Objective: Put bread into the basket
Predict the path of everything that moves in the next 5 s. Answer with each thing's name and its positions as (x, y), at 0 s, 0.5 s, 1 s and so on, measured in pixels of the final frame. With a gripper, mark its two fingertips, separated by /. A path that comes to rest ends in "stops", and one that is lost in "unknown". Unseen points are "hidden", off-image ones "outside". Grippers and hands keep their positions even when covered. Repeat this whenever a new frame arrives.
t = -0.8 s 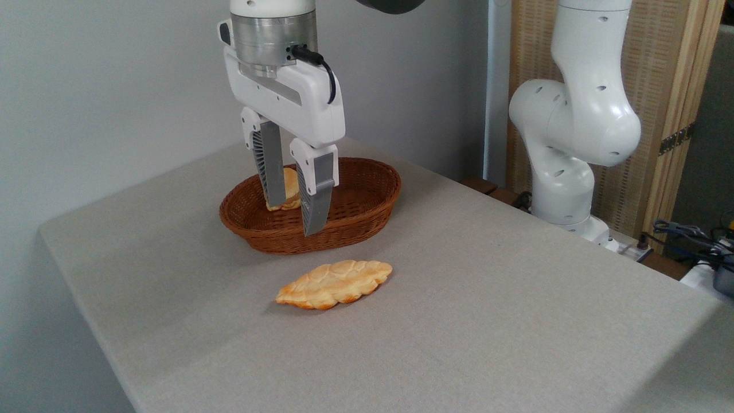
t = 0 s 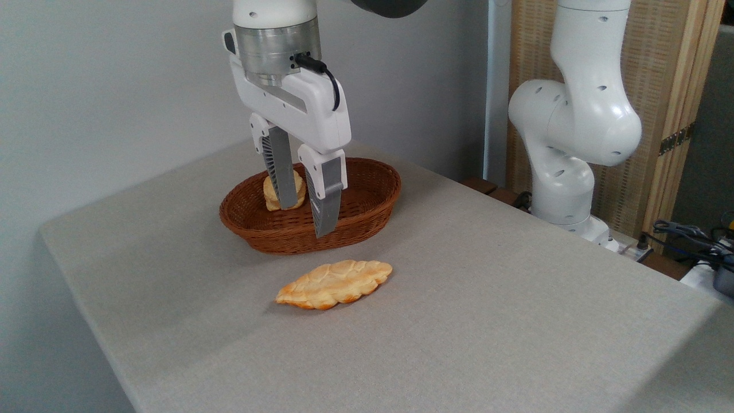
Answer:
leaf-shaped golden bread: (334, 285) (334, 285) (334, 285) (334, 285) (334, 285) (334, 285) (324, 264) (299, 212) (313, 174) (320, 177) (323, 198)
robot gripper: (288, 209)/(325, 236) (295, 235)/(328, 265) (318, 264)/(343, 295) (319, 266)/(342, 296) (320, 268)/(341, 297) (322, 271)/(339, 296) (315, 253)/(328, 271) (293, 201)/(305, 218) (307, 164)/(318, 179) (315, 169)/(325, 184) (313, 168)/(327, 188)

